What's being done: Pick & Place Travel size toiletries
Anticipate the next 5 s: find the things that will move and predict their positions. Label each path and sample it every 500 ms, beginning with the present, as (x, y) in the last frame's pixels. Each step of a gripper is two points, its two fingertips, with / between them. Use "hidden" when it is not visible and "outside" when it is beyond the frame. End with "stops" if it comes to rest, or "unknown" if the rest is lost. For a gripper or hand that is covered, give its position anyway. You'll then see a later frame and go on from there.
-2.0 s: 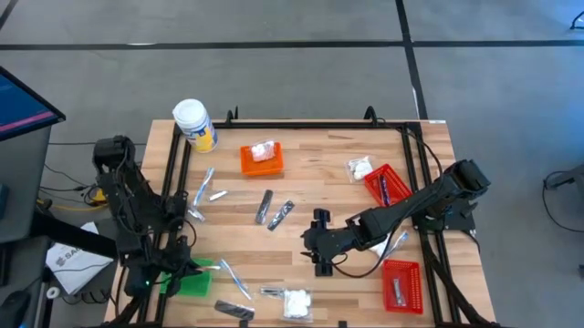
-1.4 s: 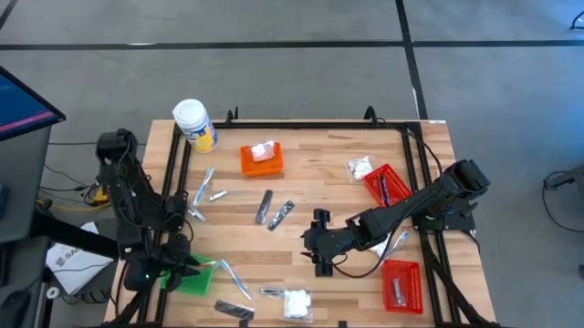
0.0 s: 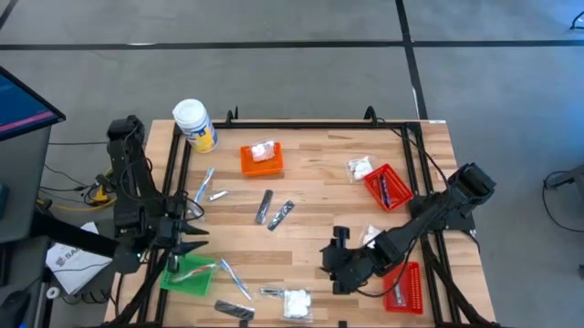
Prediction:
silver nail clipper: (218, 195) (218, 195) (218, 195) (218, 195) hidden hidden hidden hidden hidden (224, 207) (223, 207)
robot's left gripper: (209, 233)/(209, 241) (217, 222)/(218, 229) (226, 212)/(227, 219) (235, 212)/(236, 218) (237, 199)/(240, 204) (232, 189)/(235, 194) (227, 187)/(230, 192) (217, 185)/(221, 190) (223, 189)/(229, 196) (219, 202)/(224, 210) (215, 203)/(220, 211)
robot's right gripper: (320, 267)/(321, 252) (328, 267)/(326, 251) (331, 268)/(327, 252) (327, 266)/(320, 250) (322, 245)/(319, 230) (314, 234)/(313, 220) (306, 231)/(306, 218) (307, 236)/(307, 223) stops

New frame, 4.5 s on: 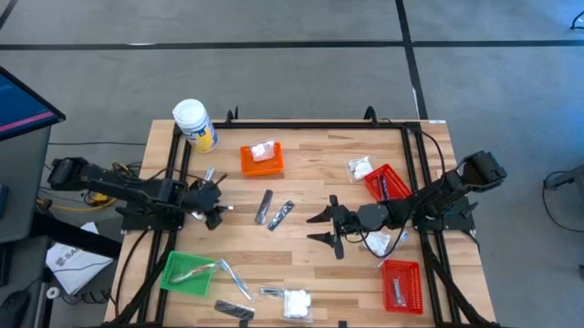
silver nail clipper: (224, 207) (223, 207) (223, 204) (230, 207) (244, 213) (254, 218) (263, 223) (272, 232) (276, 230) stops
robot's left gripper: (219, 202)/(224, 210) (215, 203)/(220, 211) (218, 204)/(222, 209) (229, 208)/(230, 209) (248, 213)/(248, 214) (257, 219)/(257, 221) (269, 227)/(268, 230) (274, 236)/(274, 239) (278, 231)/(278, 234) (282, 230)/(282, 233) (283, 229)/(282, 231)
robot's right gripper: (307, 236)/(307, 222) (307, 236)/(306, 222) (307, 234)/(306, 221) (306, 234)/(306, 221) (306, 234)/(306, 220) (306, 232)/(305, 218) (308, 236)/(306, 221) (291, 246)/(290, 231) (289, 241)/(288, 226) (287, 234)/(287, 218) (284, 236)/(283, 220)

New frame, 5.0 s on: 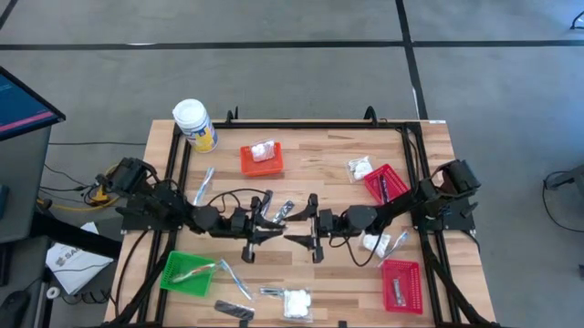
silver nail clipper: (280, 229) (281, 228) (282, 227) (283, 227) (283, 228) (282, 229) (283, 231) (301, 232) (324, 241) (356, 272) (390, 298)
robot's left gripper: (283, 229)/(282, 231) (283, 227)/(283, 230) (284, 227)/(284, 229) (284, 226)/(284, 231) (283, 226)/(282, 232) (280, 219)/(280, 232) (279, 219)/(278, 240) stops
robot's right gripper: (284, 236)/(283, 220) (284, 235)/(283, 220) (283, 228)/(283, 223) (283, 228)/(283, 225) (283, 229)/(283, 226) (283, 228)/(283, 226) (283, 229)/(283, 227) (292, 227)/(292, 225) (323, 236)/(324, 234) (352, 269)/(353, 268) (387, 286)/(389, 286)

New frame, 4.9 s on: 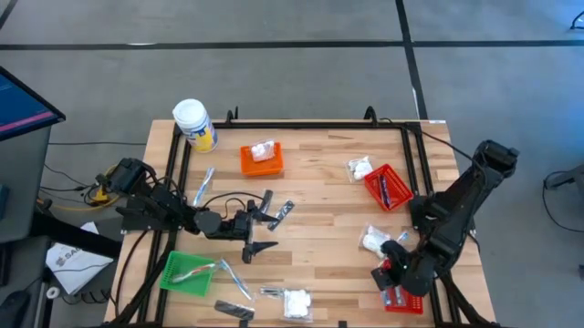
silver nail clipper: (387, 297) (402, 302) (409, 300) (410, 296) (408, 293) (403, 288) stops
robot's left gripper: (279, 221)/(278, 243) (279, 222)/(278, 243) (279, 222)/(278, 243) (279, 222)/(278, 244) (279, 222)/(278, 244) (279, 222)/(278, 244) (279, 222)/(278, 243) (278, 217)/(280, 237) (277, 209)/(281, 227) (278, 208)/(280, 215) (278, 195)/(278, 195)
robot's right gripper: (380, 285)/(382, 284) (401, 294)/(403, 293) (406, 287)/(408, 287) (404, 286)/(408, 285) (401, 287)/(406, 285) (403, 279)/(416, 272) (369, 240)/(379, 229) (338, 227)/(346, 215) (305, 218)/(309, 208) (309, 218)/(309, 213) (311, 209)/(311, 209)

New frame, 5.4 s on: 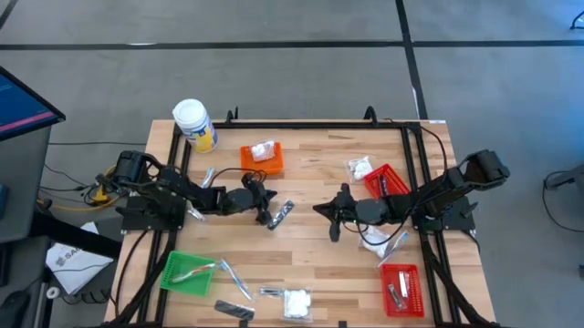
black comb in clear wrapper: (280, 215) (283, 214) (285, 223) (283, 236) (281, 238) (282, 238) (282, 238) (281, 239) (283, 238) (284, 238) (283, 232)
robot's left gripper: (277, 193)/(277, 193) (284, 201)/(284, 201) (292, 216)/(292, 216) (295, 230)/(295, 230) (272, 234)/(272, 234) (269, 237)/(269, 237) stops
robot's right gripper: (313, 208)/(313, 208) (313, 207)/(314, 207) (315, 208)/(315, 208) (314, 212)/(314, 212) (313, 223)/(313, 221) (311, 235)/(310, 228) (301, 238)/(301, 229) (289, 245)/(289, 236) (290, 242)/(291, 232) (289, 244)/(287, 229) (287, 233)/(287, 218)

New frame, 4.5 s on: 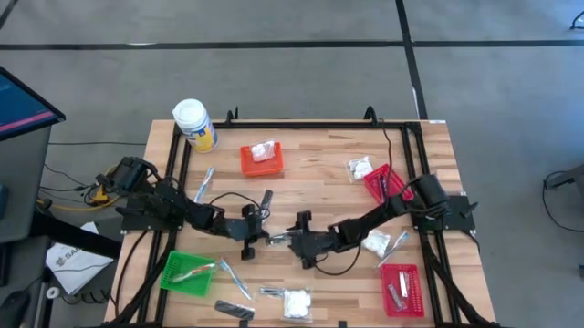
black comb in clear wrapper: (284, 238) (283, 232) (283, 232) (283, 233) (283, 234) (281, 231) (302, 219) (346, 213) (378, 204) (382, 191) (383, 190)
robot's left gripper: (266, 235)/(266, 235) (266, 237)/(266, 237) (267, 238)/(267, 238) (268, 236)/(268, 236) (255, 215)/(255, 215) (245, 207)/(245, 207) (246, 207)/(246, 207) (246, 206)/(246, 206) (246, 206)/(246, 206) (246, 207)/(246, 207) (246, 181)/(246, 181)
robot's right gripper: (289, 244)/(287, 229) (287, 233)/(287, 218) (286, 231)/(286, 221) (285, 229)/(285, 227) (284, 232)/(284, 232) (283, 230)/(283, 230) (306, 219)/(306, 219) (351, 201)/(351, 201) (387, 191)/(387, 191) (392, 185)/(392, 185) (388, 182)/(388, 182)

